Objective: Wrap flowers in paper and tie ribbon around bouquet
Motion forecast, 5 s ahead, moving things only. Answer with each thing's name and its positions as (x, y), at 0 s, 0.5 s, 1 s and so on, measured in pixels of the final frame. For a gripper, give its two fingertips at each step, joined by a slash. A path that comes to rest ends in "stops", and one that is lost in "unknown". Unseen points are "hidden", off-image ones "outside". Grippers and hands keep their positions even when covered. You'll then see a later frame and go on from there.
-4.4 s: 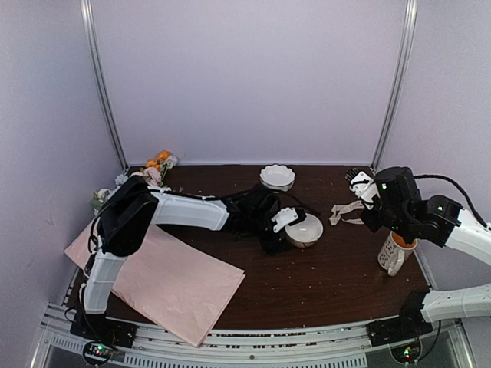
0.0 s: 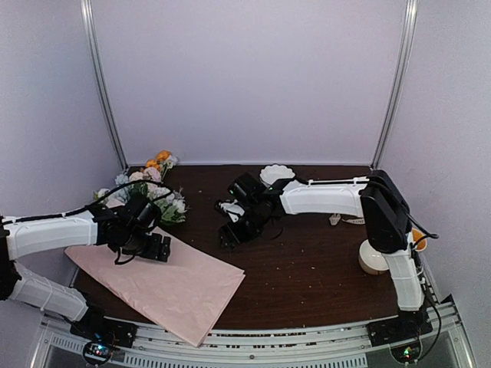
pink wrapping paper: (159, 270) (159, 270) (158, 271) (204, 231) (266, 165) (256, 213) (252, 218) (252, 220) (252, 221) (252, 222) (253, 226)
robot's left gripper: (142, 248)/(169, 253) (145, 270)/(172, 274) (146, 269)/(173, 274) (139, 224)/(166, 228) (158, 193)/(186, 199) (182, 191)/(205, 190) (180, 201)/(196, 195) (194, 202)/(204, 197) (195, 202)/(206, 195) (198, 206)/(207, 201) (200, 210)/(208, 205)
robot's right gripper: (221, 248)/(237, 240) (210, 269)/(225, 264) (206, 270)/(207, 270) (238, 217)/(238, 217) (299, 177)/(299, 177) (257, 245)/(258, 245) (248, 247)/(248, 247) (246, 248)/(247, 248) (248, 251)/(248, 251) stops

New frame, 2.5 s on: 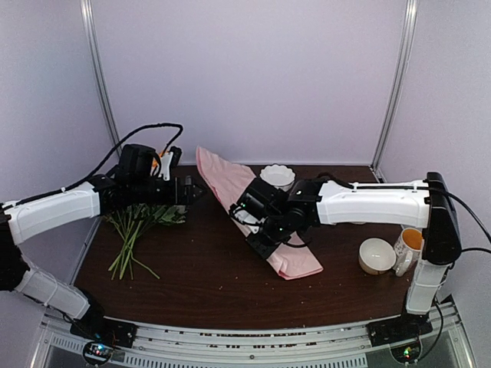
pink wrapping paper: (255, 215) (252, 218) (252, 220) (252, 221) (253, 222) (253, 226) (254, 233) (254, 239) stops
robot's left gripper: (183, 192)/(206, 191) (181, 201)/(197, 195) (194, 203)/(204, 197) (195, 202)/(206, 195) (198, 207)/(207, 202) (200, 210)/(209, 205) (213, 210)/(213, 210) (219, 202)/(219, 202) (217, 204)/(217, 204) (213, 206)/(213, 206) (196, 199)/(196, 199)
robot's right gripper: (256, 246)/(256, 245) (248, 247)/(248, 247) (246, 248)/(247, 248) (248, 251)/(248, 251) (248, 251)/(248, 251) (247, 252)/(247, 252) (234, 268)/(240, 260) (216, 225)/(237, 213) (227, 212)/(243, 206) (235, 207)/(248, 203) (276, 208)/(290, 207)

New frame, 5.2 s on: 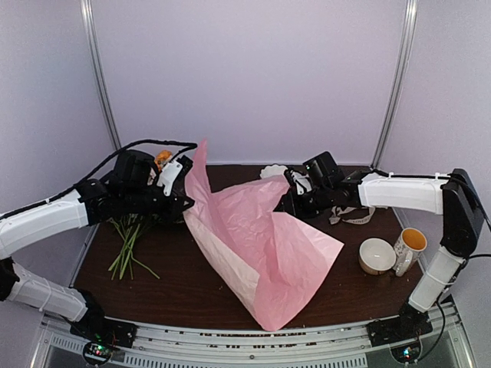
pink wrapping paper: (255, 241) (238, 240) (243, 243) (244, 250) (240, 251) (229, 256) (233, 246) (236, 249) (234, 252) (232, 258) (231, 258)
robot's left gripper: (192, 203)/(192, 203) (181, 206)/(181, 206) (178, 206)/(178, 206) (176, 209)/(176, 209) (175, 211)/(175, 211) (168, 226)/(168, 226) (173, 243)/(173, 243) (178, 240)/(190, 253) (137, 200)/(159, 202) (118, 206)/(135, 202) (111, 224)/(123, 219)
robot's right gripper: (273, 214)/(287, 213) (275, 234)/(277, 234) (302, 226)/(308, 226) (299, 229)/(311, 233) (290, 225)/(306, 227) (274, 225)/(280, 227) (263, 188)/(263, 188) (276, 193)/(276, 193) (278, 201)/(278, 201) (285, 209)/(288, 207) (286, 186)/(294, 181)

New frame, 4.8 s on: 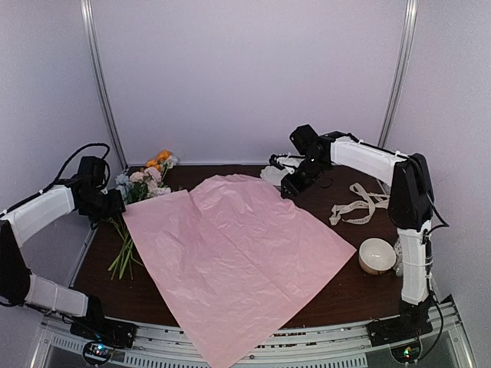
pale peach rose stem: (134, 209) (134, 209) (134, 209) (134, 209) (112, 172) (87, 127) (135, 94) (191, 92) (216, 113) (229, 201) (227, 215)
robot's left gripper: (106, 214)/(124, 207) (115, 228)/(123, 225) (110, 201)/(120, 197) (124, 217)/(133, 214) (129, 217)/(129, 217) (90, 165)/(91, 165) (122, 116)/(123, 116) (207, 124)/(207, 124) (195, 133)/(206, 128) (119, 196)/(134, 189) (124, 223)/(135, 219)
robot's right gripper: (283, 197)/(290, 191) (286, 190)/(294, 186) (285, 196)/(292, 193) (284, 199)/(292, 196) (284, 201)/(291, 198) (282, 201)/(290, 198) (252, 183)/(259, 179) (201, 164)/(209, 162) (211, 171)/(211, 171) (227, 233)/(232, 234) (239, 221)/(248, 221)

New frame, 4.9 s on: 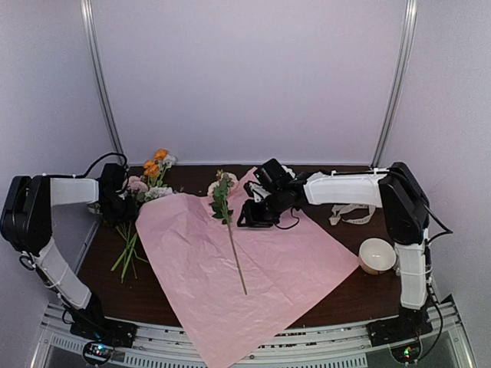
pink rose stem: (134, 211) (132, 211) (106, 182) (157, 137) (197, 118) (216, 143) (230, 166) (236, 186) (243, 206) (247, 219) (247, 219)
orange flower stem: (143, 200) (143, 200) (140, 202) (140, 202) (140, 202) (140, 202) (140, 202) (140, 202) (140, 202) (138, 201) (130, 198)
white flower stem: (150, 202) (150, 202) (148, 201) (148, 201) (148, 201) (148, 201) (148, 201) (148, 201) (148, 201) (145, 200) (138, 196)
robot's left gripper: (123, 220)/(135, 216) (129, 224)/(132, 223) (110, 193)/(111, 193) (126, 137)/(127, 137) (210, 135)/(210, 135) (213, 133)/(220, 132) (123, 180)/(137, 173) (130, 215)/(137, 211) (138, 212)/(146, 208) (145, 220)/(150, 219) (139, 227)/(140, 227)
robot's right gripper: (239, 224)/(248, 225) (241, 219)/(250, 218) (243, 217)/(252, 216) (229, 191)/(239, 190) (203, 167)/(213, 164) (213, 168)/(213, 168) (239, 224)/(241, 224) (248, 234)/(256, 233) (248, 234)/(256, 232) stops

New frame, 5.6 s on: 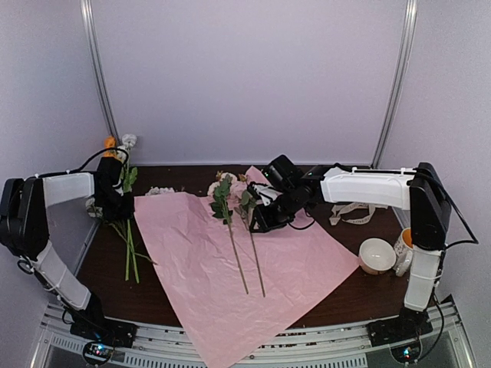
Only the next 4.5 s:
orange flower stem: (120, 193) (127, 204) (135, 211) (145, 215) (147, 215) stops
white flower stem: (127, 192) (133, 205) (138, 214) (142, 215) stops
robot's left gripper: (129, 216)/(130, 216) (131, 234)/(134, 232) (119, 220)/(129, 214) (129, 203)/(136, 199) (135, 224)/(140, 222) (139, 223)/(145, 221) (134, 230)/(140, 229) (134, 235)/(140, 234) (137, 237)/(146, 235) (138, 245)/(141, 245)
robot's right gripper: (251, 230)/(259, 228) (251, 231)/(259, 229) (250, 229)/(258, 227) (251, 230)/(259, 227) (251, 230)/(259, 228) (253, 234)/(261, 231) (253, 233)/(261, 231) (254, 233)/(261, 231) (254, 233)/(262, 231) (260, 236)/(267, 234)

